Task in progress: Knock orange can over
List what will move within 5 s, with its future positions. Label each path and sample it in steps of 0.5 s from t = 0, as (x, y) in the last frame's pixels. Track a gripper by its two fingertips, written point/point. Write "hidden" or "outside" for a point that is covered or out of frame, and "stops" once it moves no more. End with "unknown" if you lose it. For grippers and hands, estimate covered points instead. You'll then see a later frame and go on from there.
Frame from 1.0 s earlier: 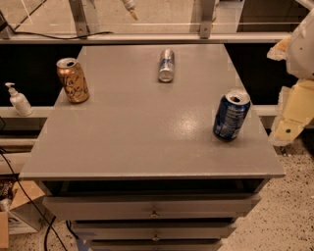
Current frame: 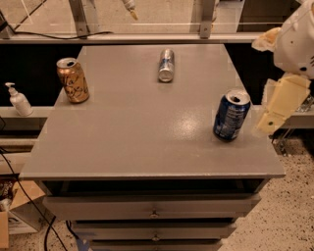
robot gripper: (257, 133)/(254, 45) (220, 122)/(219, 40) (197, 117)/(193, 39) (181, 119)/(184, 45) (149, 118)/(159, 52) (122, 112)/(132, 55) (98, 107)/(108, 56) (84, 104)/(96, 55) (70, 102)/(83, 54) (62, 98)/(76, 55) (65, 88)/(76, 59)

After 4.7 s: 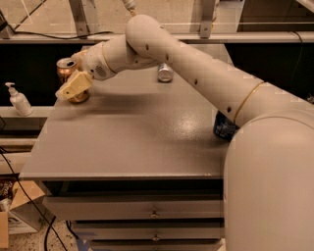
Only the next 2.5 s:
orange soda can: (73, 81) (78, 77) (94, 69) (116, 65) (137, 76) (143, 82)
robot gripper: (59, 96)/(73, 58) (67, 85)/(78, 59) (85, 75)/(93, 53) (108, 74)/(115, 52) (133, 87)/(137, 65) (139, 94)/(142, 73)

